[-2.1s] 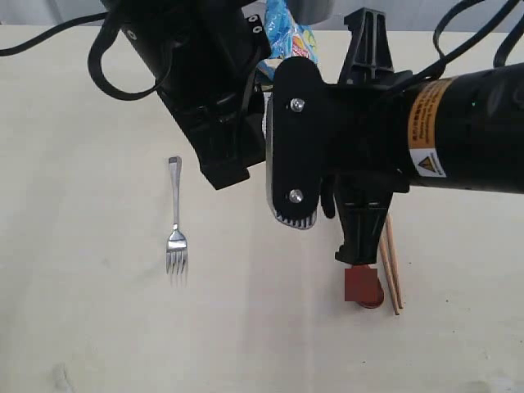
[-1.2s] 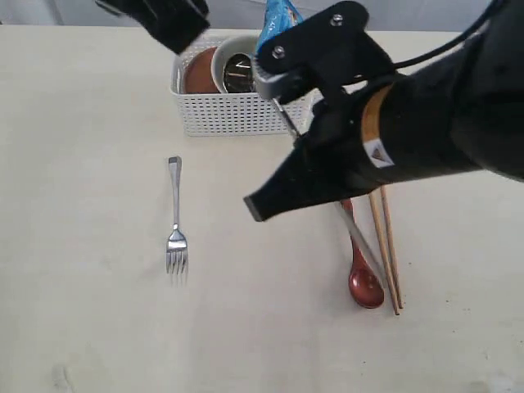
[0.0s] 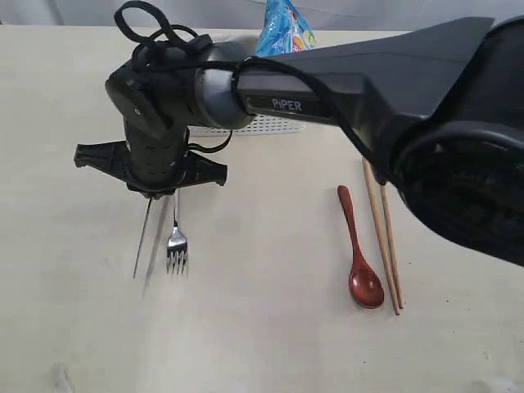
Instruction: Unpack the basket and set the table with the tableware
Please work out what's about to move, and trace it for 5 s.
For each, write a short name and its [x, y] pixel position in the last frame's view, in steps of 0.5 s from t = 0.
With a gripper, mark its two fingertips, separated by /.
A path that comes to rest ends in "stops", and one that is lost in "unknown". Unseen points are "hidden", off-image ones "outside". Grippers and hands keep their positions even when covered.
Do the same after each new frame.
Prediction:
steel table knife: [147, 213] [159, 201] [155, 210] [151, 219] [149, 222] stops
robot's left gripper: outside outside outside outside outside outside outside outside outside/[142, 19] outside outside
robot's right gripper: [147, 193]/[151, 193] [158, 181]/[162, 181] [171, 180]/[174, 180] [153, 199]/[156, 200] [152, 201]/[156, 201] [132, 195]/[161, 198] [173, 81]/[208, 82] [243, 27]/[272, 12] outside [272, 21]/[315, 14] [282, 41]/[305, 39]

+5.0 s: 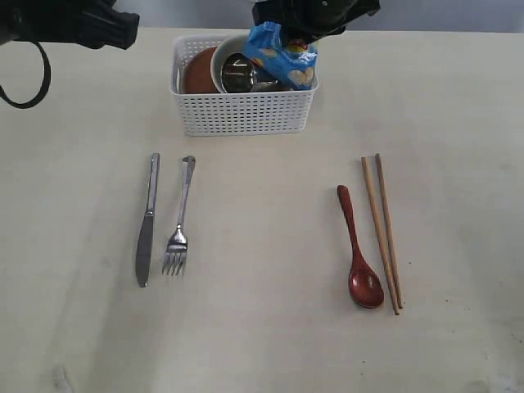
blue chip bag: [282, 54] [283, 50] [283, 52] [283, 46] [283, 36] [357, 9] [480, 10] [442, 116] [392, 120] [385, 123] [377, 122]
robot's left gripper: outside outside outside/[141, 3] outside/[156, 5] outside/[157, 5] outside/[157, 4] outside/[158, 5] outside/[159, 5] outside/[160, 6] outside/[161, 5] outside/[150, 1]
robot's right gripper: [282, 41]/[305, 39] [254, 17]/[309, 15] [231, 29]/[283, 27] [252, 41]/[272, 40] [260, 9]/[272, 9] outside outside [420, 97]/[430, 97] [378, 95]/[387, 94] [372, 98]/[385, 95] outside

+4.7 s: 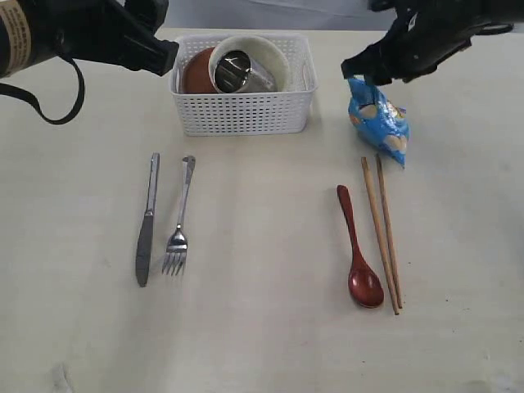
steel cup: [244, 75] [244, 75] [244, 75] [244, 75] [244, 72] [239, 67] [235, 65] [237, 59] [244, 49] [242, 28] [235, 11]
white bowl: [250, 69] [250, 69] [250, 69] [250, 69] [246, 67] [239, 65] [237, 65] stops
brown plate: [221, 80] [221, 80] [221, 80] [221, 80] [217, 81] [209, 82] [205, 84] stops
white plastic basket: [244, 87] [244, 87] [244, 87] [244, 87] [239, 85] [228, 84] [222, 84] stops
robot's left gripper: outside/[161, 5] outside [211, 44]/[245, 51] [237, 57]/[275, 70] [241, 87]/[264, 97] [252, 84]/[258, 87] [257, 80]/[261, 82] [250, 73]/[268, 81] [250, 67]/[252, 67] [261, 7]/[263, 7] outside
robot's right gripper: [366, 81]/[395, 74] outside [308, 14]/[338, 11] [308, 14]/[338, 11] [308, 16]/[338, 12] [307, 22]/[337, 18] [306, 34]/[335, 31] [306, 34]/[335, 31] [306, 34]/[335, 31] [337, 2]/outside outside

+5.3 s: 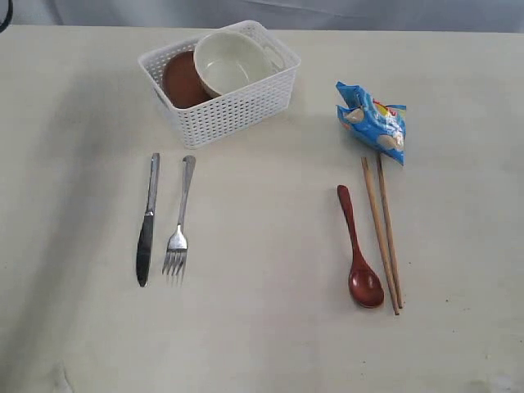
steel cup: hidden [123, 102] [156, 102] [165, 100] [168, 99] [168, 102] [169, 105] [169, 107] [172, 109] stops
white bowl: [234, 66] [238, 63] [248, 58] [255, 56] stops
brown plate: [205, 84] [209, 82] [220, 77] [228, 75] stops
white plastic basket: [222, 84] [226, 82] [236, 77] [243, 75] stops
robot's left gripper: outside [147, 120]/[150, 122] [175, 106]/[177, 107] [180, 104]/[182, 106] [184, 101]/[186, 103] [184, 104]/[186, 105] [184, 106]/[186, 107] [182, 112]/[191, 117] [168, 98]/[198, 117] [192, 11]/[232, 26] [205, 36]/[243, 43]
robot's right gripper: outside outside outside outside outside outside outside outside outside [333, 35]/[362, 30] [332, 41]/[360, 35]

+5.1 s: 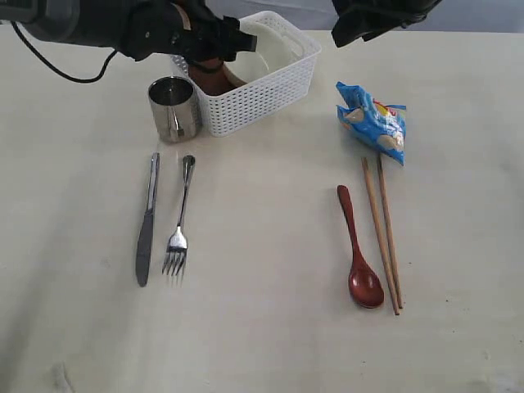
white bowl: [257, 55] [256, 44] [255, 34] [251, 16] [263, 65] [278, 150] [278, 215] [275, 222] [272, 225] stops
robot's left gripper: [208, 40]/[245, 46] [226, 54]/[230, 55] [223, 35]/[226, 35] outside [223, 24]/[226, 25] [236, 145]/[239, 146] [238, 195]/[241, 196] [235, 207]/[238, 207] [223, 212]/[252, 220] [224, 136]/[272, 152] [165, 32]/[216, 46]
robot's right gripper: [332, 41]/[360, 35] [332, 39]/[360, 33] [332, 38]/[360, 32] [398, 10]/[422, 7] [453, 52]/[476, 52] [457, 56]/[480, 56] stops

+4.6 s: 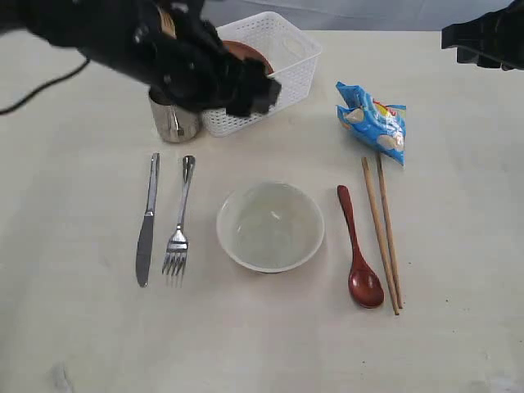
brown plate: [230, 74] [229, 73] [226, 72] [223, 72] [230, 70] [244, 64] [261, 49] [277, 35] [292, 43] [305, 84] [317, 126]
robot's left gripper: [212, 90]/[266, 104] [179, 49]/[225, 65] [187, 54]/[227, 73] [184, 58]/[222, 75] [191, 63]/[220, 77] [207, 53]/[211, 55] outside/[208, 0] outside outside [279, 96]/[282, 96] [282, 114]/[285, 114]
robot's right gripper: [457, 56]/[481, 55] [457, 56]/[481, 55] [458, 53]/[482, 52] [458, 53]/[482, 52] [460, 48]/[484, 47] [463, 41]/[487, 40] [463, 41]/[487, 40] [463, 41]/[487, 40] [506, 53]/outside [508, 54]/outside [505, 55]/outside

